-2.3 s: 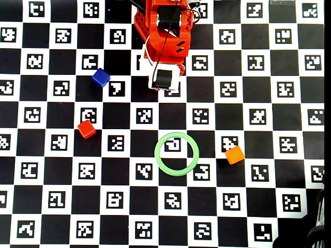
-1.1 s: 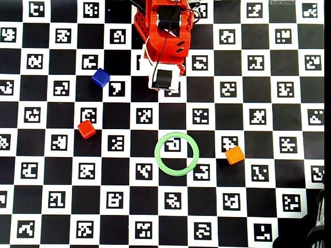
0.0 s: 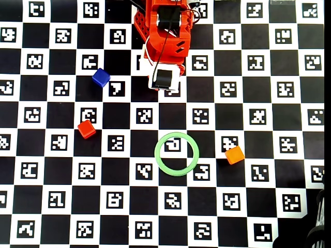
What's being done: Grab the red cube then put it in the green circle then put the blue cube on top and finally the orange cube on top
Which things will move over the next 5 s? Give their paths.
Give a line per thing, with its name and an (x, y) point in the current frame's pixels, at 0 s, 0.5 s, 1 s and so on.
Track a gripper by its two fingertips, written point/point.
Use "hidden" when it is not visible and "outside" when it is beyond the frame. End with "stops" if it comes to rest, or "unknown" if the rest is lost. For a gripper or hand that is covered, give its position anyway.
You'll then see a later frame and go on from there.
red robot gripper: (169, 72)/(165, 70) (169, 72)/(165, 70) (169, 72)/(165, 70) (169, 77)/(165, 74) (166, 83)/(162, 79) (155, 89)/(153, 85) (136, 97)/(134, 92) (113, 104)/(112, 100) (94, 113)/(95, 107) (84, 128)/(87, 111) (82, 139)/(86, 114)

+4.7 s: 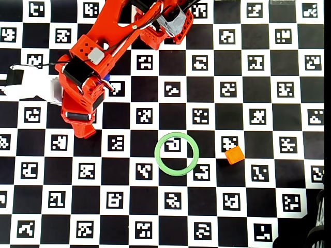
red robot gripper: (80, 135)/(84, 112) (84, 141)/(87, 116) (85, 147)/(87, 118) (86, 149)/(88, 119) (87, 149)/(88, 120) (85, 151)/(86, 121) (86, 152)/(85, 122) (89, 154)/(85, 122) (93, 153)/(85, 122) (97, 150)/(85, 121) (101, 148)/(85, 121)

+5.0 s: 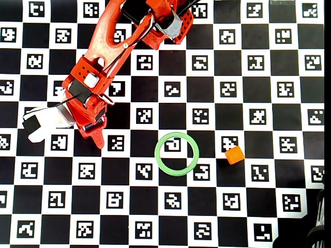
red robot gripper: (101, 148)/(85, 121) (99, 151)/(84, 122) (94, 142)/(84, 123) (94, 134)/(86, 121) (97, 131)/(89, 118) (110, 127)/(104, 112) (140, 126)/(139, 109) (183, 134)/(183, 117) (194, 145)/(195, 129) (191, 150)/(192, 134) (187, 155)/(188, 140)

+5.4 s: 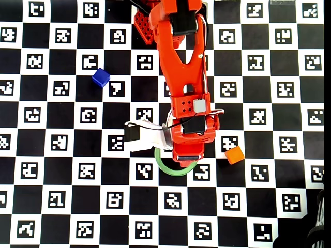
red robot gripper: (185, 159)/(185, 144) (179, 158)/(179, 144) (178, 157)/(178, 143) (178, 159)/(178, 143) (179, 168)/(178, 143) (179, 177)/(178, 143) (178, 177)/(177, 143) (181, 178)/(180, 142) (148, 156)/(149, 118) (116, 133)/(117, 95) (101, 112)/(103, 75)

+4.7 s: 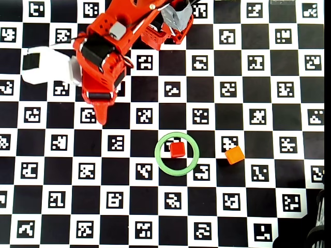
red robot gripper: (102, 125)/(104, 86) (101, 108)/(102, 73) (100, 99)/(101, 68) (99, 96)/(101, 67) (98, 97)/(102, 67) (97, 97)/(102, 67) (96, 98)/(101, 68) (92, 97)/(102, 67) (89, 95)/(105, 68) (92, 91)/(106, 68) (96, 84)/(106, 69)

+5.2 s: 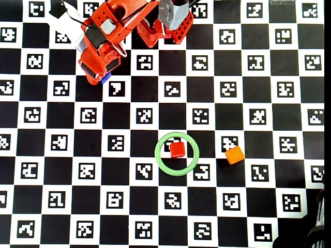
blue cube: (102, 75) (100, 77) (98, 80) (107, 92) (144, 112) hidden (190, 143) hidden hidden hidden hidden
red robot gripper: (98, 81)/(107, 69) (96, 83)/(104, 71) (93, 85)/(102, 73) (103, 99)/(110, 85) (143, 120)/(146, 104) (186, 136)/(185, 120) (192, 148)/(190, 132) (189, 154)/(188, 138) (186, 158)/(185, 142) (183, 158)/(182, 142) (180, 158)/(179, 142)

